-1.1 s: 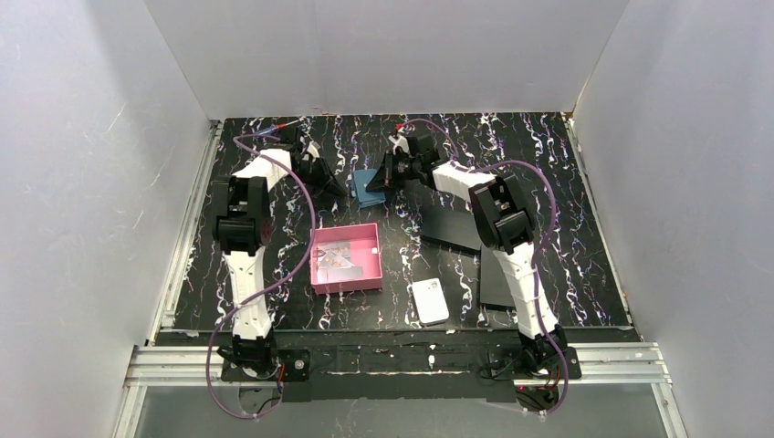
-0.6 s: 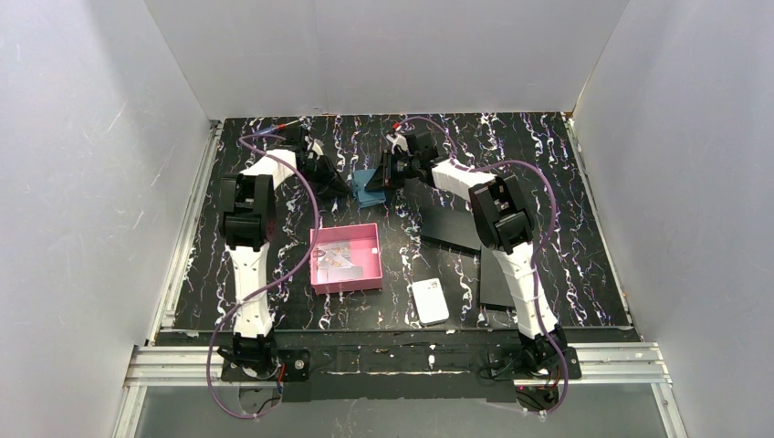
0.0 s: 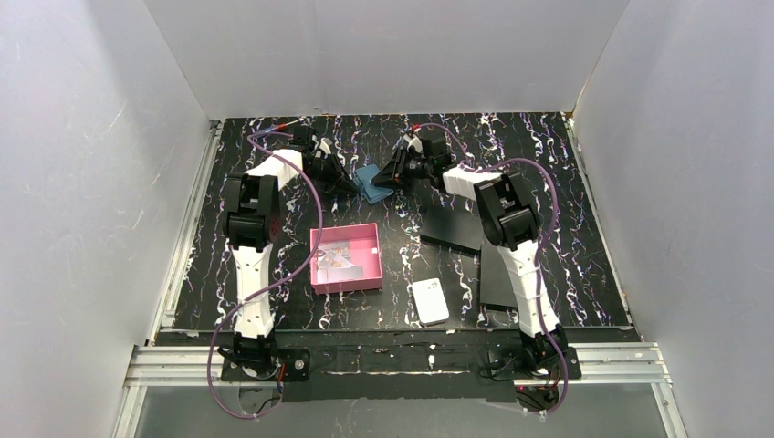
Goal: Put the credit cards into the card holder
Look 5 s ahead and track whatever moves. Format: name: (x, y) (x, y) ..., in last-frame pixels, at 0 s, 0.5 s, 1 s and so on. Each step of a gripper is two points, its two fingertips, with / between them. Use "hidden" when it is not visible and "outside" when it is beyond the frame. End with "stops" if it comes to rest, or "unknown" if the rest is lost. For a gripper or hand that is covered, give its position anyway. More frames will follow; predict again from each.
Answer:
robot's left gripper: (356, 191)/(358, 190) (358, 187)/(360, 186) (358, 187)/(360, 185) (357, 182)/(360, 180) (367, 153)/(367, 153) (368, 167)/(368, 167) stops

